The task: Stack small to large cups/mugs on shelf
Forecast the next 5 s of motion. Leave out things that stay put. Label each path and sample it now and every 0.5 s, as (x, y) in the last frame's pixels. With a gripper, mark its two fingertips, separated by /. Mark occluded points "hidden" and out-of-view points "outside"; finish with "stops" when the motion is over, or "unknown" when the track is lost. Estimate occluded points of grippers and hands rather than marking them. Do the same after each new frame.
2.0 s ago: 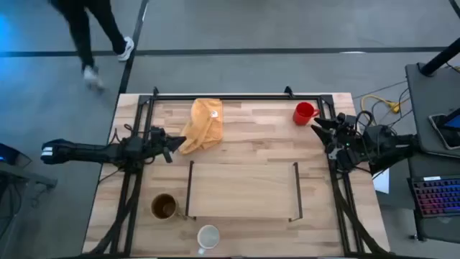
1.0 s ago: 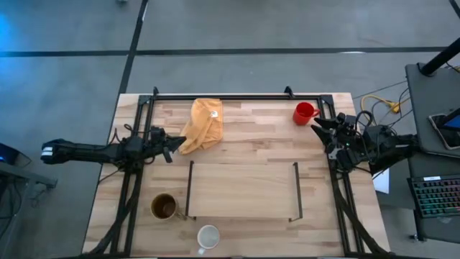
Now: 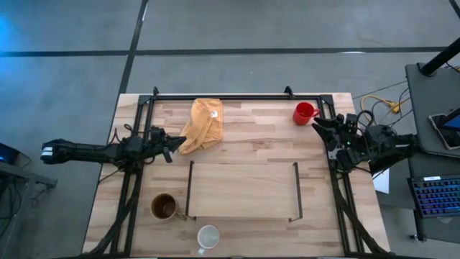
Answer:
robot's right gripper: (312, 123)/(313, 118) (320, 108)/(322, 105) (312, 103)/(315, 102) (295, 122)/(303, 118) (310, 97)/(320, 96) (305, 107)/(315, 106) (308, 111)/(317, 114) (309, 113)/(316, 119) (308, 115)/(315, 121) (310, 115)/(313, 118) (311, 117)/(311, 117)

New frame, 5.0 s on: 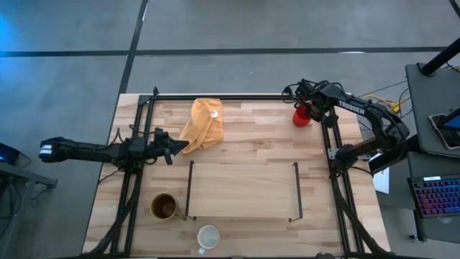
red mug: (303, 115) (293, 117) (282, 143) (277, 178) (275, 194) (277, 191) stops
robot's left gripper: (189, 143)/(189, 143) (189, 143)/(189, 143) (189, 143)/(189, 143) (189, 143)/(189, 143) (189, 143)/(189, 143) (189, 143)/(189, 143) (190, 140)/(190, 140) (191, 144)/(191, 144) (185, 141)/(186, 144) (172, 152)/(171, 155) (149, 152)/(146, 154)
robot's right gripper: (311, 117)/(311, 117) (302, 115)/(302, 115) (289, 141)/(289, 141) (289, 173)/(289, 173) (285, 187)/(285, 187) (286, 185)/(287, 184) (286, 177)/(287, 176) (276, 171)/(277, 170) (269, 167)/(274, 163) (258, 170)/(265, 164) (256, 161)/(263, 154)

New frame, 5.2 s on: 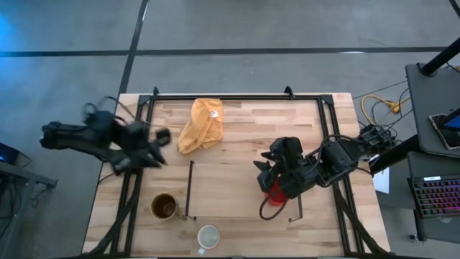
robot's left gripper: (171, 169)/(167, 171) (185, 182)/(184, 185) (186, 221)/(186, 224) (181, 244)/(183, 246) (193, 247)/(194, 250) (191, 241)/(193, 242) (191, 239)/(194, 240) (198, 239)/(200, 240) stops
robot's right gripper: (254, 161)/(261, 154) (264, 161)/(269, 152) (272, 162)/(277, 153) stops

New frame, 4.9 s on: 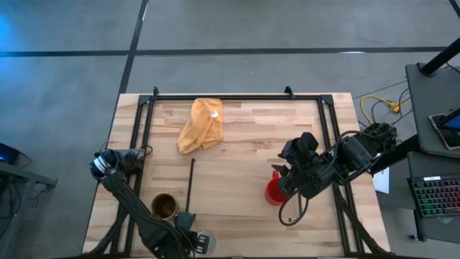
white mug: (205, 242) (206, 242) (210, 249) (215, 236) (221, 220) (228, 203) (234, 187) (235, 188) stops
robot's left gripper: (196, 240)/(197, 241) (197, 240)/(197, 240) (199, 246)/(199, 246) (205, 230)/(205, 230) (212, 205)/(212, 205) (222, 185)/(222, 185) (225, 184)/(225, 184) stops
robot's right gripper: (273, 165)/(278, 156) (273, 165)/(278, 156) (273, 165)/(278, 156) (273, 165)/(278, 156) (288, 197)/(292, 187) (298, 209)/(301, 199) stops

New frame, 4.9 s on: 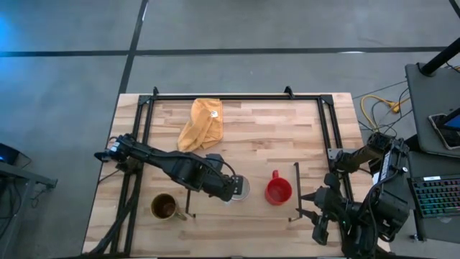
robot's left gripper: (227, 184)/(228, 184) (230, 185)/(231, 185) (229, 185)/(230, 185) (229, 186)/(234, 187) (224, 198)/(229, 199) (227, 203)/(229, 204) (221, 198)/(222, 198) (222, 186)/(223, 186) (223, 186)/(224, 186) (224, 182)/(225, 183) (228, 185)/(229, 185)
robot's right gripper: (296, 208)/(299, 198) (296, 208)/(299, 198) (296, 207)/(299, 197) (296, 207)/(299, 197) (296, 208)/(300, 199) (295, 207)/(298, 198) (295, 207)/(298, 198) (283, 196)/(283, 196) (267, 185)/(267, 185) (266, 182)/(266, 182) (259, 185)/(259, 185)

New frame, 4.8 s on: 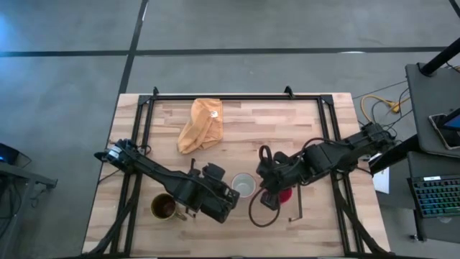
robot's left gripper: (225, 183)/(225, 183) (229, 188)/(230, 189) (232, 191)/(233, 191) (232, 193)/(233, 193) (232, 194)/(233, 195) (233, 197)/(234, 197) (234, 199)/(235, 199) (236, 200)/(237, 200) (238, 201)/(239, 201) (240, 202)/(241, 202) (234, 203)/(235, 204)
robot's right gripper: (261, 185)/(261, 185) (259, 186)/(259, 186) (258, 185)/(258, 185) (257, 185)/(257, 185) (257, 183)/(257, 183) (256, 183)/(256, 183) (256, 180)/(256, 180) (255, 178)/(255, 178) stops

